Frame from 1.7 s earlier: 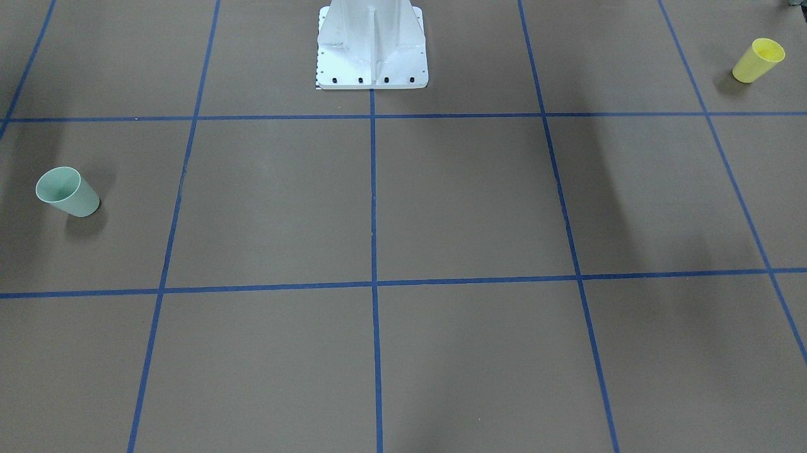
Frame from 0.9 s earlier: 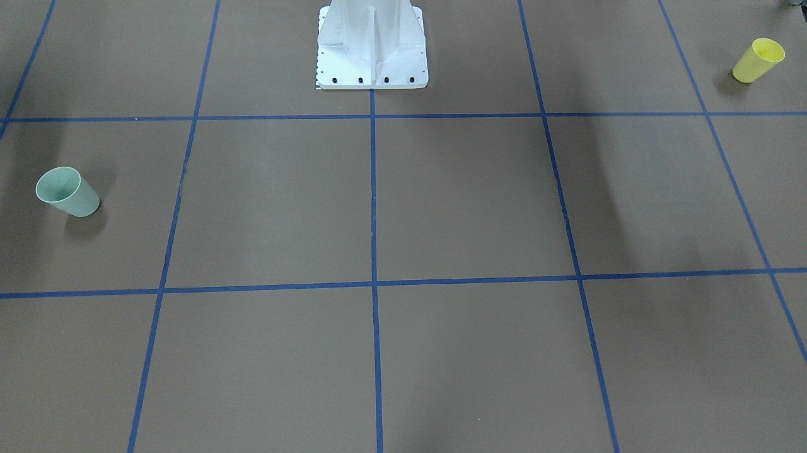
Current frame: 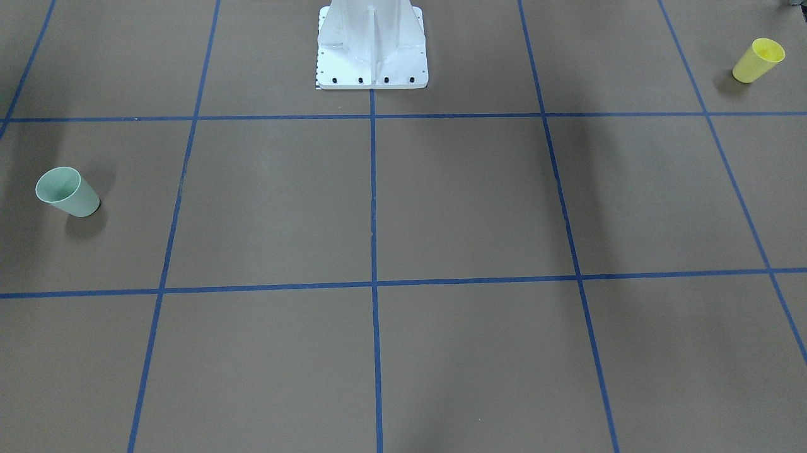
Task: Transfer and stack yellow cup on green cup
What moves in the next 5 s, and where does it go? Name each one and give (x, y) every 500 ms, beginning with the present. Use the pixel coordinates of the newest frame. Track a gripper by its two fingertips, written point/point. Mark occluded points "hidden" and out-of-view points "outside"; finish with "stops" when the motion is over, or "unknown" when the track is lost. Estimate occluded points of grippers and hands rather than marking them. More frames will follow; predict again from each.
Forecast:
robot's left gripper: outside outside outside outside outside outside outside (805, 73)/outside (767, 66)/(795, 95) (751, 62)/(784, 81) (751, 50)/(782, 67)

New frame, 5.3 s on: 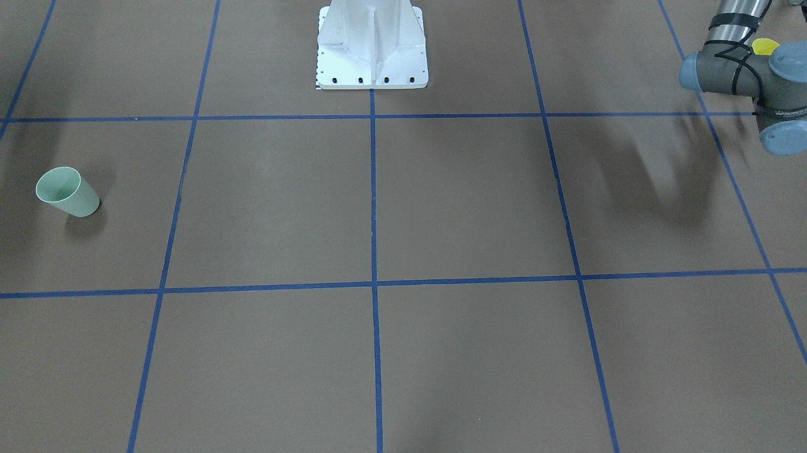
robot's left gripper: (749, 50)/(781, 67) (749, 55)/(780, 73) (749, 58)/(780, 73) (742, 55)/(773, 68) (740, 53)/(771, 64) (739, 52)/(769, 62) (742, 52)/(765, 60) (748, 48)/(769, 58) (774, 33)/(794, 47) outside outside

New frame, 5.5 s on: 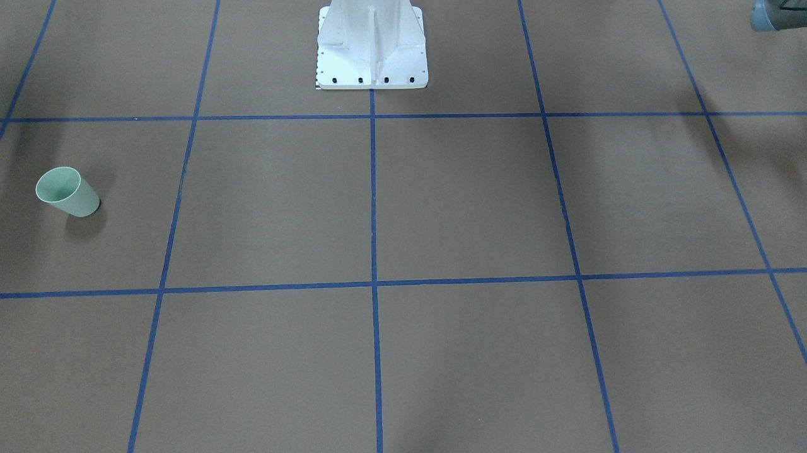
yellow cup: hidden hidden hidden hidden hidden hidden (672, 150) (564, 143) (485, 139) (467, 139) (450, 140)
robot's left gripper: outside outside outside outside outside outside/(775, 154) (667, 184)/(641, 145) (533, 177)/(518, 141) (468, 161)/(458, 128) (444, 161)/(436, 128) (440, 163)/(432, 130)
robot's right gripper: outside outside outside outside outside outside outside (181, 151)/(130, 186) (319, 125)/(267, 156) (416, 99)/(361, 125) (446, 118)/(389, 135)

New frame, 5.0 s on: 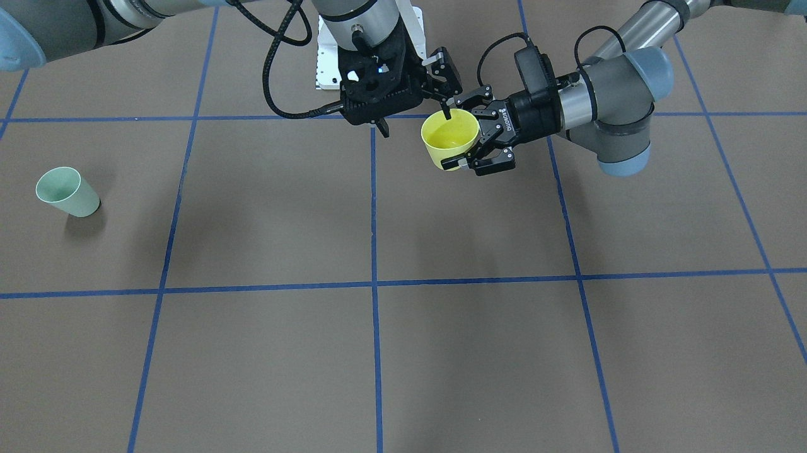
yellow cup: (450, 140) (448, 139) (446, 139) (445, 138) (445, 137) (445, 137) (446, 136) (446, 135) (436, 139) (418, 146) (373, 161)
robot's left gripper: (441, 163)/(433, 130) (435, 162)/(427, 130) (434, 161)/(426, 129) (434, 161)/(426, 129) (435, 161)/(427, 129) (436, 161)/(428, 129) (436, 160)/(428, 128) (435, 157)/(428, 125) (437, 158)/(428, 115) stops
robot's right gripper: (445, 117)/(389, 134) (443, 136)/(389, 148) (440, 145)/(391, 155) (436, 147)/(391, 155) (427, 148)/(409, 152) (428, 147)/(410, 152) (431, 144)/(409, 150) (424, 143)/(422, 144) (421, 145)/(419, 146) (398, 156)/(396, 156) (341, 171)/(339, 171)

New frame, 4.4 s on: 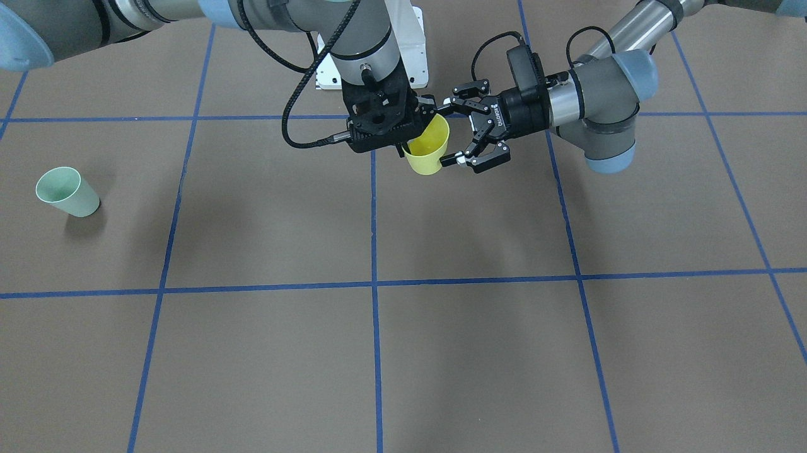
yellow cup: (426, 143) (381, 158) (336, 173) (298, 179) (270, 174) (260, 178) (208, 185) (150, 192) (92, 199) (57, 190) (31, 175)
robot's left gripper: (439, 159)/(430, 116) (442, 161)/(432, 118) (455, 173)/(439, 128) (476, 184)/(457, 140) (487, 187)/(468, 143) (526, 208)/(499, 165) (632, 249)/(592, 207) (758, 267)/(706, 235) outside/(806, 239) outside outside
robot's right gripper: (406, 154)/(404, 154) (352, 167)/(350, 167) (296, 181)/(294, 181) (262, 178)/(260, 178) (247, 174)/(245, 174) (230, 181)/(228, 181) (188, 194)/(186, 194) (127, 204)/(124, 204) (50, 205)/(47, 206) outside outside

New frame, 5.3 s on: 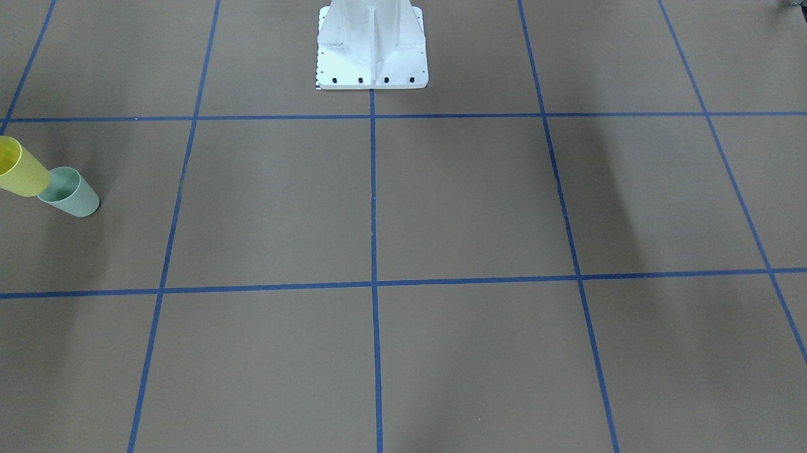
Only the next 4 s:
yellow cup: (18, 167) (26, 169) (35, 170) (43, 171) (45, 171) (45, 170) (47, 172) (54, 178) (60, 185)
robot's right gripper: outside outside outside (20, 177)/(19, 178) (20, 179)/(18, 180) (18, 176)/(17, 176) (27, 174)/(21, 176) (40, 169)/outside outside

